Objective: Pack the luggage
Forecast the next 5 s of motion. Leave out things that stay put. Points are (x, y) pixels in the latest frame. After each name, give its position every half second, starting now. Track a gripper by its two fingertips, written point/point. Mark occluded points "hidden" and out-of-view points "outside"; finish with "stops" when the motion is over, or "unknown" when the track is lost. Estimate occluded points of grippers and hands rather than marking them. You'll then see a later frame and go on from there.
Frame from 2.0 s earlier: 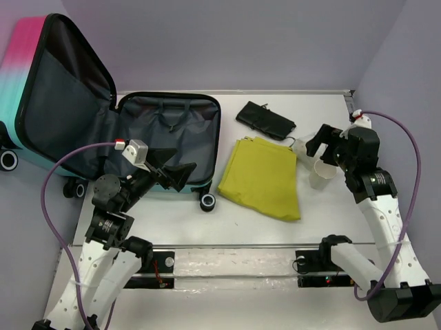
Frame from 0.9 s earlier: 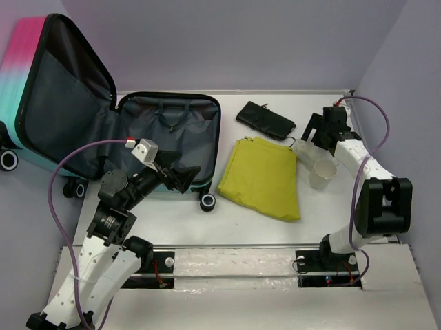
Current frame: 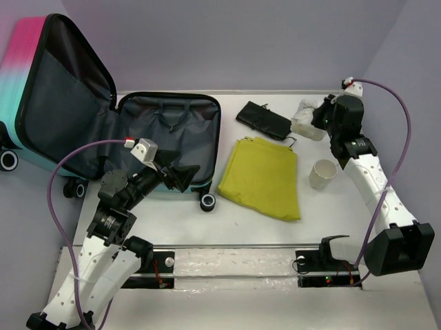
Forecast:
white plastic-wrapped bundle: (309, 120) (225, 129) (191, 135) (195, 138) stops
black pouch with strap: (265, 121) (265, 121) (265, 121) (266, 121) (267, 117) (258, 95) (172, 114) (163, 156) stops
white mug: (322, 174) (322, 174) (322, 174) (322, 174) (322, 174) (322, 174) (322, 174) (322, 174) (322, 175) (318, 172) (265, 137)
left gripper: (180, 153)/(199, 167) (170, 150)/(192, 162) (166, 149)/(188, 160) (166, 149)/(189, 160) (167, 148)/(189, 159) (165, 148)/(188, 159) (160, 147)/(184, 158) (158, 147)/(182, 157) (163, 149)/(186, 160) (164, 152)/(186, 164) (162, 152)/(185, 164)
right gripper: (312, 121)/(315, 124) (276, 108)/(286, 115) (276, 114)/(286, 121) (281, 125)/(285, 135) (286, 124)/(287, 128) (261, 93)/(263, 98) (178, 94)/(181, 98) (241, 118)/(253, 123) (310, 166)/(319, 173) (317, 172)/(322, 176) (273, 136)/(275, 140)

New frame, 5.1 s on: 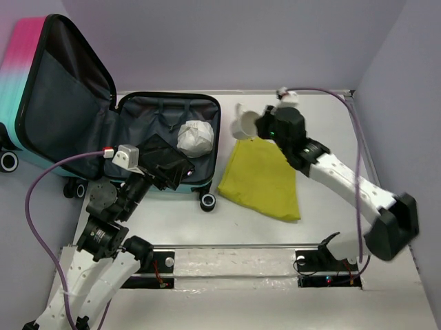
white mug: (245, 124) (192, 122) (163, 125) stops
folded yellow cloth: (262, 177) (262, 177) (262, 177) (262, 177) (262, 177) (265, 175) (277, 168) (291, 160) (291, 160) (292, 160) (276, 144)
left gripper: (162, 151)/(184, 164) (154, 150)/(177, 158) (152, 149)/(176, 154) (172, 146)/(194, 155) (197, 156)/(216, 165) (214, 158)/(231, 173) (241, 151)/(250, 173) (271, 143)/(268, 170) (273, 145)/(267, 169) (267, 147)/(265, 163) (246, 133)/(246, 144)
right gripper: (256, 122)/(258, 126) (193, 121)/(198, 127) (179, 126)/(188, 134) (294, 131)/(308, 140) (286, 163)/(302, 171) (286, 160)/(294, 164) (300, 154)/(302, 156) (314, 148)/(317, 150) (314, 148)/(317, 150) (314, 145)/(316, 147) (300, 127)/(303, 130)

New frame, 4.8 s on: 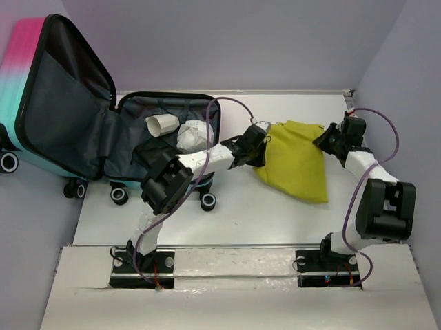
pink and teal suitcase: (102, 117) (102, 117) (102, 117) (102, 117) (102, 117) (102, 117) (103, 116) (122, 118) (148, 126) (158, 133) (194, 134)
folded yellow cloth: (293, 160) (252, 118) (177, 133) (160, 141) (160, 142) (160, 142) (160, 142) (161, 142) hidden hidden hidden
left gripper: (267, 146)/(265, 162) (216, 111)/(218, 117) (144, 128)/(147, 132) (128, 108)/(145, 129) (57, 166)/(82, 163) (52, 169)/(58, 184) (56, 164)/(65, 168) (90, 160)/(97, 164) (152, 161)/(160, 160) (122, 114)/(166, 102) (83, 105)/(128, 83)
right gripper: (313, 142)/(316, 144) (280, 106)/(283, 108) (202, 113)/(205, 116) (182, 109)/(196, 111) (206, 132)/(220, 139) (226, 157)/(240, 163) (220, 153)/(233, 156) (215, 145)/(223, 147) (216, 142)/(222, 144) (220, 142)/(225, 145) (253, 140)/(256, 142)

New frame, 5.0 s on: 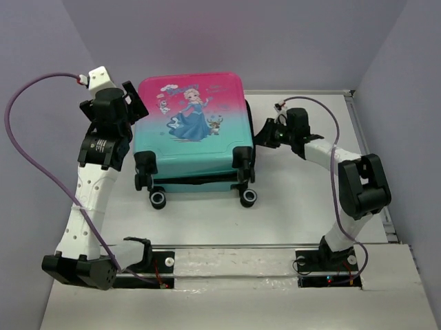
pink and teal suitcase: (194, 134) (210, 133) (210, 133) (208, 137) (205, 140) (204, 141) (204, 141) (205, 141) (208, 145) (229, 146) (231, 146)
left gripper: (83, 105)/(128, 82) (128, 138)/(132, 140) (147, 155)/(149, 157) (138, 134)/(149, 138) (128, 114)/(149, 118) (115, 89)/(146, 80) (125, 71)/(145, 62) (141, 81)/(149, 79) (135, 115)/(142, 111) (172, 160)/(183, 181) (161, 152)/(186, 167)
right gripper: (253, 140)/(256, 142) (292, 124)/(296, 129) (266, 126)/(269, 129) (259, 109)/(265, 113) (252, 91)/(261, 97) (261, 128)/(271, 136) (268, 166)/(278, 173) (263, 166)/(270, 171) (263, 142)/(267, 148) (252, 90)/(260, 94) (227, 83)/(242, 90)

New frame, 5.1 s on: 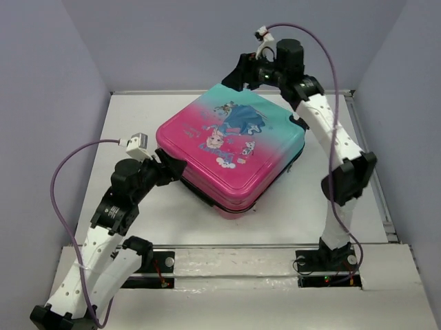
pink and teal suitcase: (231, 146) (231, 146) (231, 146) (232, 145) (232, 144) (233, 142) (239, 139) stops
left gripper: (159, 150)/(186, 164) (193, 186)/(202, 191) (223, 208)/(227, 214) (227, 205)/(231, 210) (227, 202)/(231, 208) (227, 200)/(232, 206) (236, 195)/(238, 200) (195, 117)/(216, 136) (172, 61)/(187, 81) (196, 67)/(205, 93) (198, 76)/(210, 102)
right gripper: (223, 82)/(238, 89) (266, 166)/(281, 174) (263, 204)/(277, 213) (253, 206)/(265, 214) (251, 205)/(260, 211) (249, 204)/(255, 208) (238, 210)/(243, 207) (234, 212)/(238, 211) (252, 211)/(261, 227) (296, 162)/(306, 182) (275, 151)/(290, 158)

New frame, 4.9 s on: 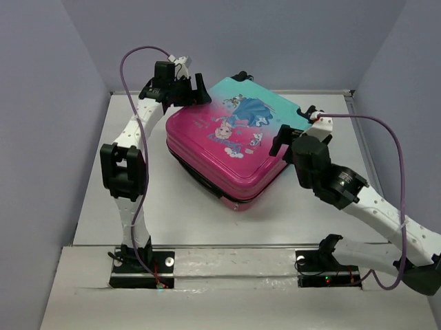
left gripper: (198, 74)/(210, 101) (196, 83)/(209, 107) (179, 77)/(199, 97) (163, 70)/(189, 88) (147, 64)/(178, 78) (147, 76)/(171, 95) (152, 73)/(176, 92) (147, 74)/(170, 92) (157, 75)/(178, 95) (157, 75)/(177, 95) (158, 79)/(177, 101)
right gripper: (271, 153)/(287, 159) (289, 141)/(304, 151) (270, 118)/(286, 127) (250, 94)/(268, 103) (231, 71)/(250, 80) (254, 121)/(273, 132) (258, 135)/(276, 147) (258, 140)/(275, 151) stops

